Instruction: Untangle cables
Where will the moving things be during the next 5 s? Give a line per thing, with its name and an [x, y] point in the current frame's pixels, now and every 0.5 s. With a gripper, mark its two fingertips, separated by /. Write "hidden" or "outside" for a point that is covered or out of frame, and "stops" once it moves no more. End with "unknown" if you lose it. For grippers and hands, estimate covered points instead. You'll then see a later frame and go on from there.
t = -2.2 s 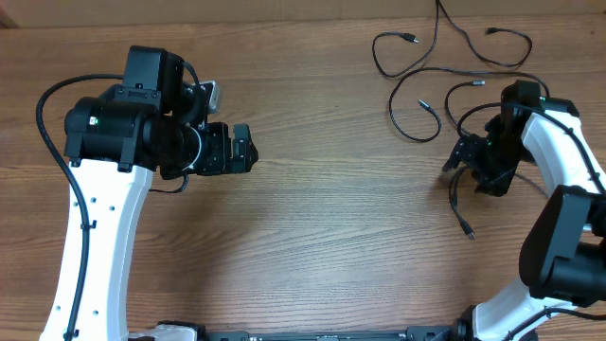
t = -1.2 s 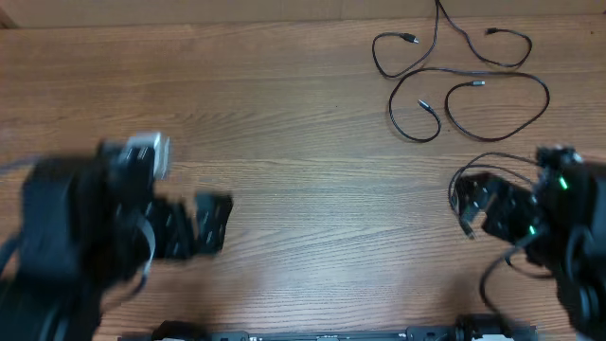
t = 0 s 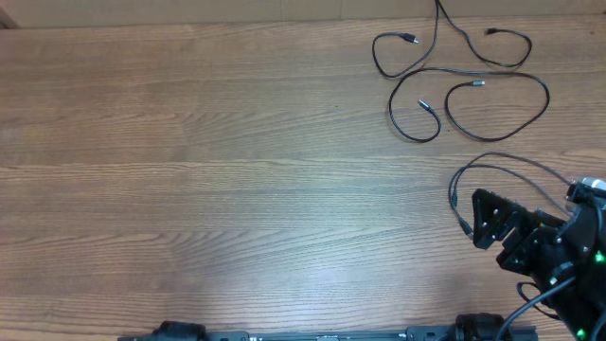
robot's right gripper: [478, 195]/[532, 212] [473, 213]/[530, 227] [467, 267]/[524, 275] [466, 270]/[522, 277] [466, 267]/[523, 274] [461, 262]/[516, 259] [442, 242]/[492, 231] [424, 215]/[471, 202] [420, 198]/[472, 182] [420, 196]/[471, 183] [427, 195]/[478, 186]

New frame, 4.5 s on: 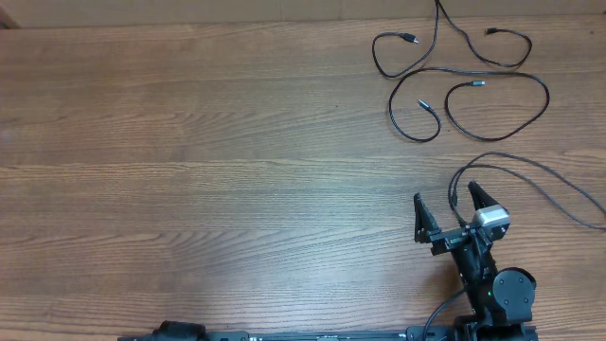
robot's left gripper: outside outside outside outside outside outside outside outside outside [143, 313]/[200, 309] [143, 269]/[198, 265]
robot's right gripper: [420, 196]/[471, 183] [427, 195]/[478, 186] stops

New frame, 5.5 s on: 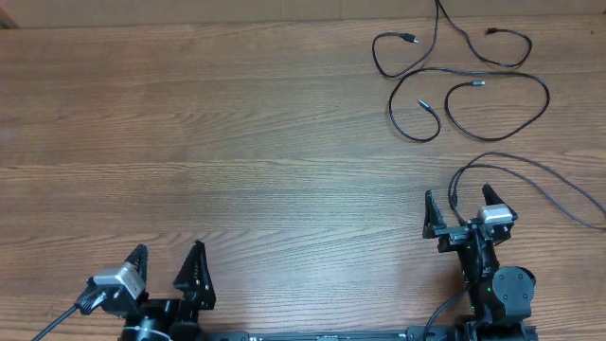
robot's left gripper: [145, 244]/[198, 240] [146, 221]/[199, 219] [152, 203]/[203, 202] [150, 197]/[203, 198] [149, 188]/[204, 191] [153, 187]/[206, 190] [154, 202]/[203, 196] stops

